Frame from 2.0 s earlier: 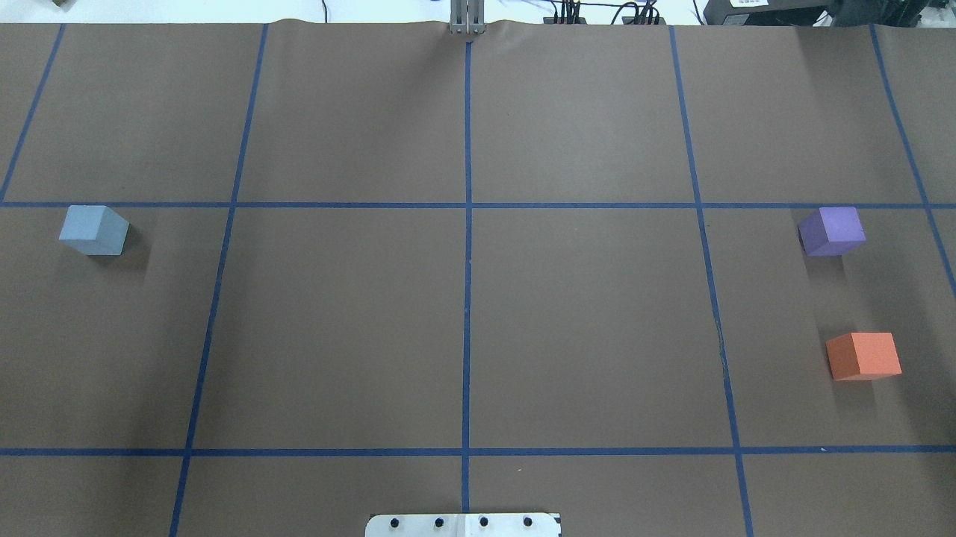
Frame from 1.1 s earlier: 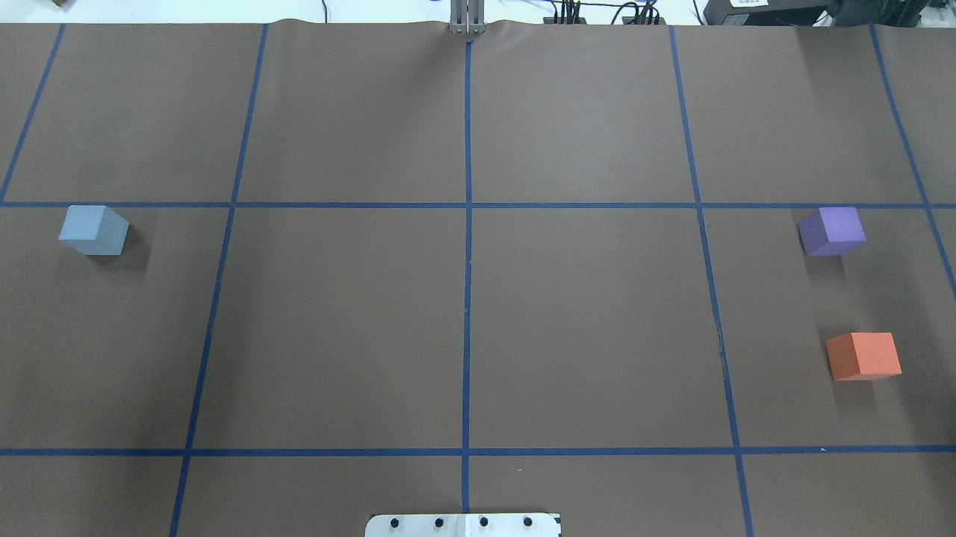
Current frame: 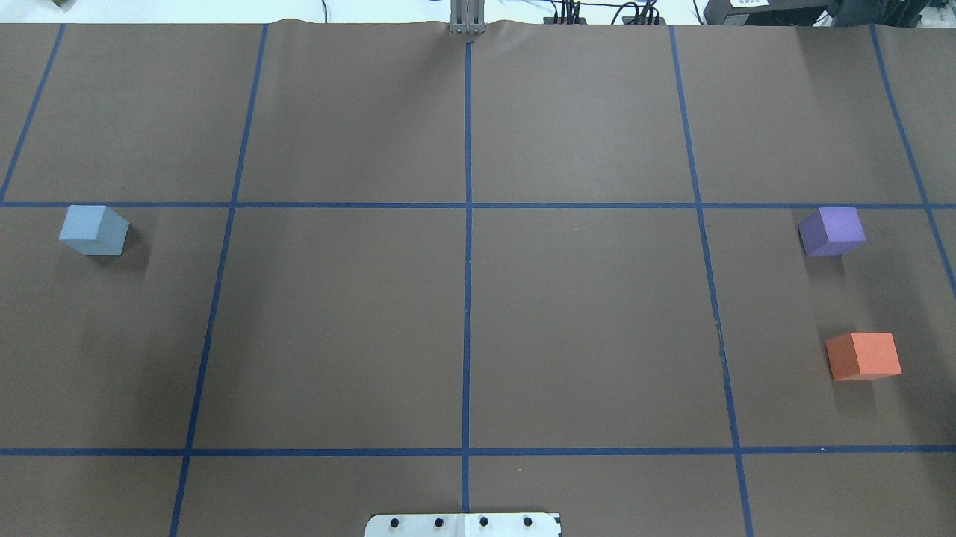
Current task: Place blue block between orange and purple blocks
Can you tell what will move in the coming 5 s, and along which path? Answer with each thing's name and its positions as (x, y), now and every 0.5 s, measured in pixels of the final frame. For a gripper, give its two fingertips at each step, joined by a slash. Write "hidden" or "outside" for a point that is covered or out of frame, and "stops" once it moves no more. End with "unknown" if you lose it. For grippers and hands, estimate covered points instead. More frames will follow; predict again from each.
light blue block: (94, 230) (94, 230) (96, 229) (99, 229) (101, 228) (135, 209) (263, 195) (381, 259) (456, 299) stops
robot's left gripper: outside (1, 221)/(55, 226) (42, 219)/(95, 225) (67, 233)/(118, 240) (77, 239)/(119, 245) (132, 207)/(161, 210) (249, 212)/(279, 211) (402, 277)/(435, 277) (442, 315)/(476, 316) (444, 305)/(494, 306) (388, 238)/(450, 241)

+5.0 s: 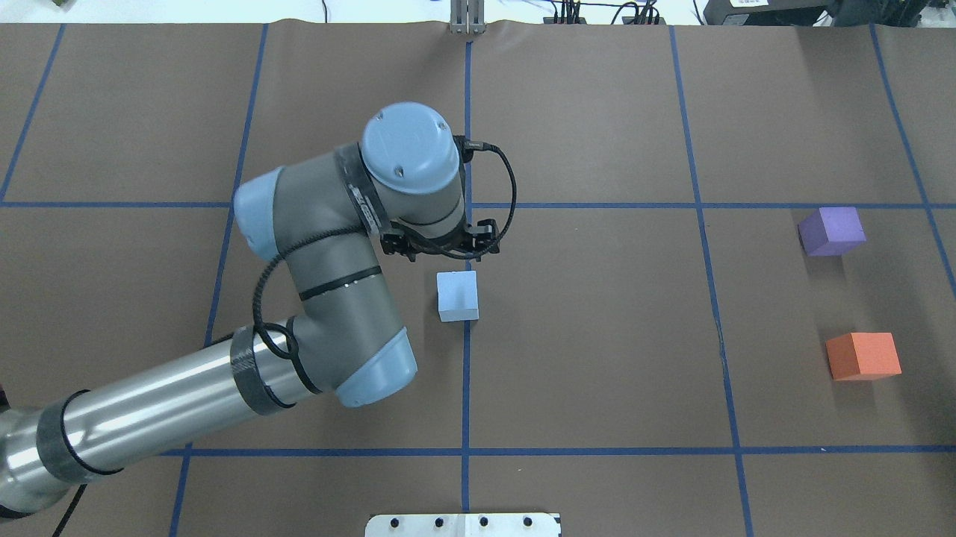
light blue block: (457, 295) (457, 295) (457, 295) (457, 295) (457, 295) (457, 295) (457, 295) (462, 291) (489, 270) (566, 254) (691, 256)
robot's left gripper: (372, 231)/(435, 235) (135, 171)/(202, 195) outside outside outside outside outside outside outside outside outside
robot's right gripper: outside (941, 224)/outside (760, 212)/(816, 213) (576, 252)/(641, 251) (462, 287)/(523, 285) (427, 296)/(485, 293) (430, 304)/(486, 300) (439, 306)/(477, 302) (475, 274)/(510, 271) (616, 239)/(653, 233) (776, 237)/(812, 229)

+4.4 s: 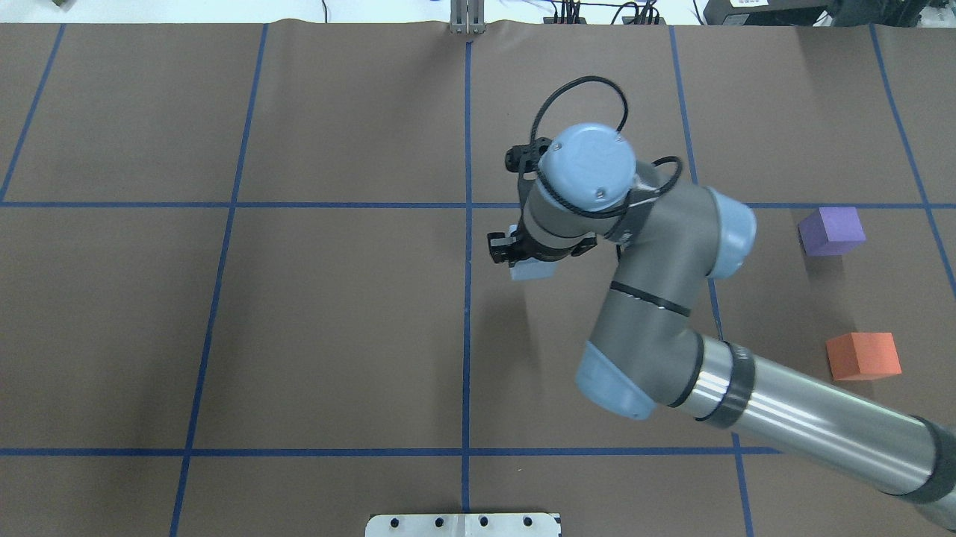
light blue block: (532, 254) (657, 256) (782, 258) (869, 263) (858, 276) (848, 288) stops
robot's right gripper: (572, 247)/(609, 242) (737, 232)/(773, 224) (833, 266)/(866, 260) (840, 279)/(870, 280) (818, 296)/(849, 296) (814, 297)/(864, 296) (877, 278)/(926, 271) outside outside stops

